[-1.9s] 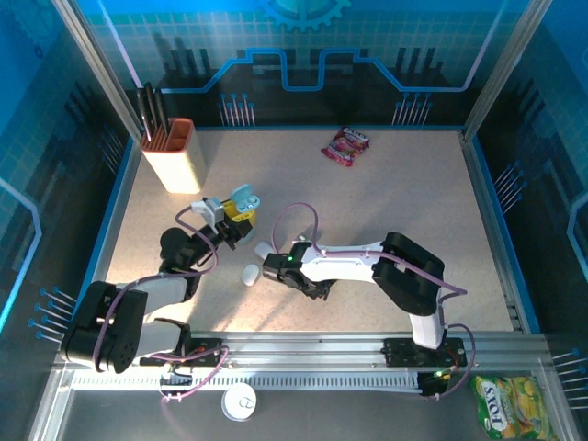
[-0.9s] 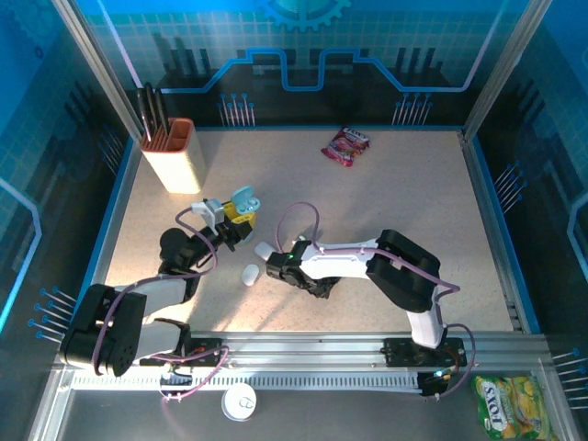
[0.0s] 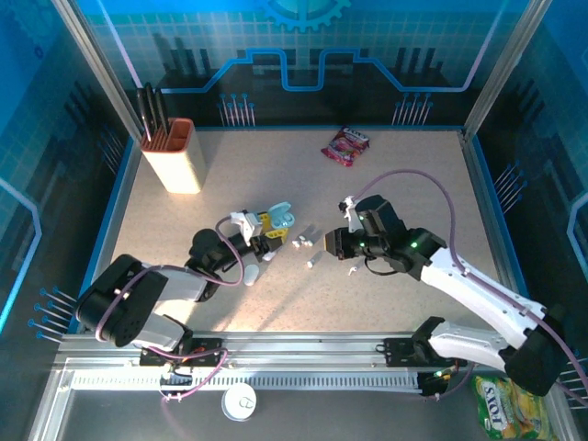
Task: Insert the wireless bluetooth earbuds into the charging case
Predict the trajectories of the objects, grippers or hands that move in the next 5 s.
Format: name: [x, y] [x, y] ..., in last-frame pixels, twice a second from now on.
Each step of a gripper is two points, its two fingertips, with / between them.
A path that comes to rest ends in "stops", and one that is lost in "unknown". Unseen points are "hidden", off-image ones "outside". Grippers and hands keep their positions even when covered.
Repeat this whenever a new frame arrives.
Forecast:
blue charging case: [281, 216] [295, 218] [304, 219] [303, 217] [303, 217] [305, 221] [305, 221] [305, 221] [305, 219] stops
robot's left gripper: [281, 218]/[287, 227] [299, 221]/[305, 232] [303, 220]/[309, 231] [303, 218]/[309, 228] [303, 217]/[309, 228] [305, 221]/[311, 232] [304, 220]/[310, 231] [306, 223]/[311, 234] [304, 218]/[310, 228] stops
robot's right gripper: [327, 241]/[332, 240] [309, 228]/[313, 227] [301, 223]/[305, 222] [297, 224]/[305, 222] [302, 221]/[313, 217] [298, 207]/[304, 205] [314, 212]/[320, 210] [305, 207]/[310, 206] [315, 220]/[325, 217] [303, 223]/[309, 226] [310, 211]/[312, 215]

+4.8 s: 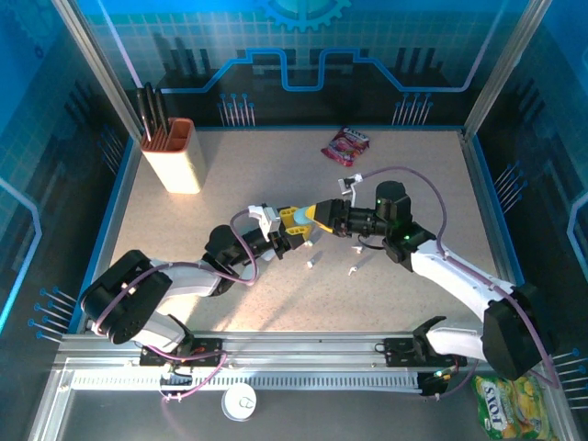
blue charging case: [305, 216] [305, 215] [317, 219] [322, 217] stops
white charging case: [250, 275] [250, 275] [250, 275] [250, 275] [250, 275] hidden hidden hidden hidden [290, 251] [290, 251]
robot's left gripper: [305, 214]/[311, 224] [303, 208]/[313, 229] [285, 214]/[304, 242] [261, 228]/[286, 248] [242, 242]/[272, 252] [238, 269]/[259, 274] [245, 277]/[259, 281] [247, 279]/[259, 283] [271, 257]/[280, 263] [293, 251]/[297, 262] [294, 249]/[299, 261]
robot's right gripper: [307, 213]/[312, 218] [311, 211]/[313, 213] [331, 214]/[334, 218] [323, 210]/[328, 213] [335, 204]/[351, 212] [344, 212]/[362, 218] [343, 213]/[361, 219] [342, 213]/[360, 219] [324, 235]/[341, 236] [298, 248]/[312, 245] [298, 252]/[303, 251]

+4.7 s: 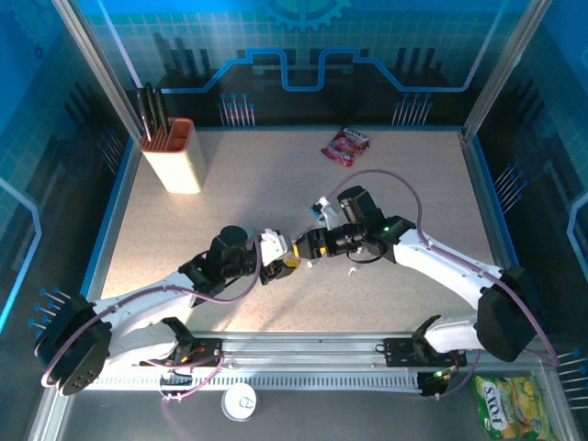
white charging case: [290, 251] [290, 252] [293, 250] [304, 238] [308, 226] [308, 220] [309, 221] [309, 224] [309, 226] [307, 242] [306, 251]
robot's left gripper: [294, 249]/[299, 260] [294, 249]/[298, 261] [294, 249]/[298, 261] [288, 232]/[303, 264] [301, 221]/[314, 250] [310, 213]/[319, 238] [311, 215]/[318, 234] [311, 215]/[318, 233] [311, 218]/[316, 232] [310, 240]/[311, 254] [309, 249]/[309, 263]
robot's right gripper: [295, 251]/[308, 249] [297, 252]/[305, 251] [299, 251]/[304, 250] [312, 235]/[315, 236] [317, 223]/[317, 226] [318, 218]/[316, 222] [318, 219]/[316, 222] [317, 221]/[315, 224] [322, 216]/[319, 226] [325, 231]/[340, 214] [306, 263]/[317, 230]

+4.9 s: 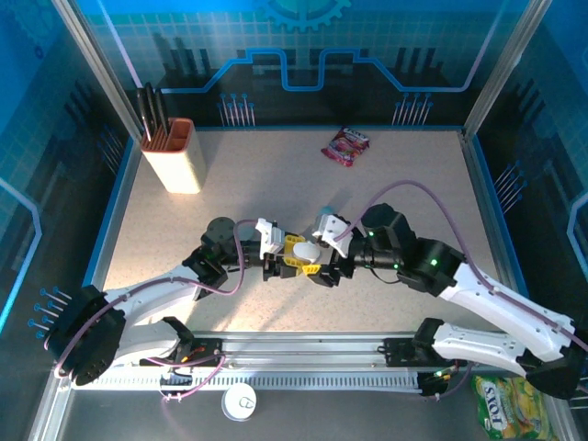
white charging case: [306, 252] [306, 248] [305, 249] [307, 243] [310, 237] [309, 234] [308, 236] [307, 235] [296, 224] [283, 215] [281, 216]
robot's left gripper: [309, 249]/[309, 262] [308, 246]/[308, 260] [309, 250]/[309, 264] [310, 250]/[310, 263] [311, 241]/[311, 266] [311, 233]/[314, 256] [312, 235]/[314, 252] [312, 237]/[313, 250] [298, 225]/[301, 237] [286, 217]/[290, 228] [283, 218]/[287, 230]
robot's right gripper: [306, 266]/[317, 232] [309, 252]/[323, 223] [312, 240]/[324, 217] [311, 237]/[312, 234] [318, 226]/[319, 225] [316, 223]/[317, 223] [315, 224]/[316, 224] [313, 229]/[317, 220] [340, 213]/[355, 199] [320, 249]/[334, 246] [293, 261]/[308, 256]

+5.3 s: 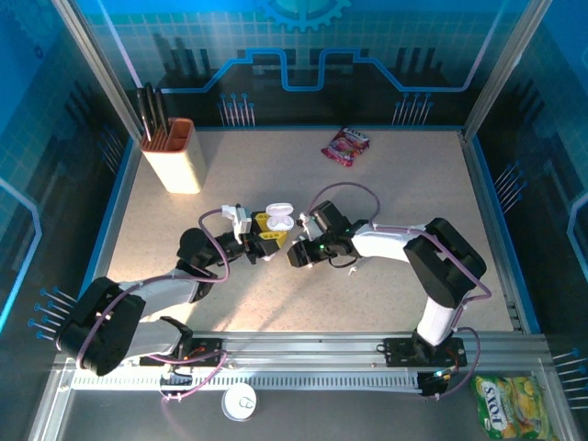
white charging case: [280, 217] [280, 217] [280, 217] [281, 218] [281, 218] [282, 218] [282, 218] [282, 218] [281, 220] [283, 223] [288, 229]
white earbud: [310, 265] hidden hidden [311, 268] hidden hidden hidden hidden hidden hidden [303, 240]
robot's left gripper: [283, 219]/[287, 231] [283, 219]/[287, 231] [283, 219]/[287, 230] [284, 220]/[287, 231] [284, 220]/[287, 231] [285, 221]/[289, 231] [285, 221]/[289, 232] [284, 220]/[288, 231] [283, 222]/[288, 233] [283, 224]/[288, 235] [289, 232]/[292, 243]
robot's right gripper: [291, 259]/[306, 254] [299, 265]/[312, 260] [303, 273]/[315, 269] [302, 261]/[313, 259] [300, 265]/[311, 262] [301, 269]/[309, 268] [303, 269]/[307, 268] [310, 260]/[314, 259] [337, 240]/[342, 239] [332, 237]/[337, 235] [308, 230]/[312, 226]

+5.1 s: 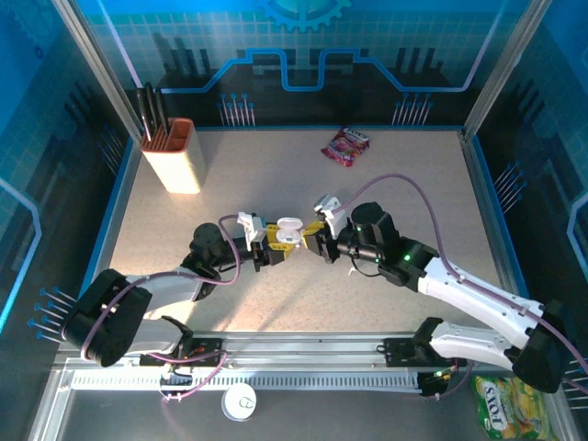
white earbud: [303, 240] [296, 242] [291, 239] stops
robot's right gripper: [304, 234]/[307, 230] [296, 237]/[299, 233] [294, 238]/[300, 230] [316, 231]/[326, 225] [302, 257]/[313, 257] [292, 250]/[303, 250] [292, 246]/[301, 246] [293, 237]/[302, 237] [293, 238]/[298, 238] [307, 243]/[312, 243] [324, 246]/[332, 247]

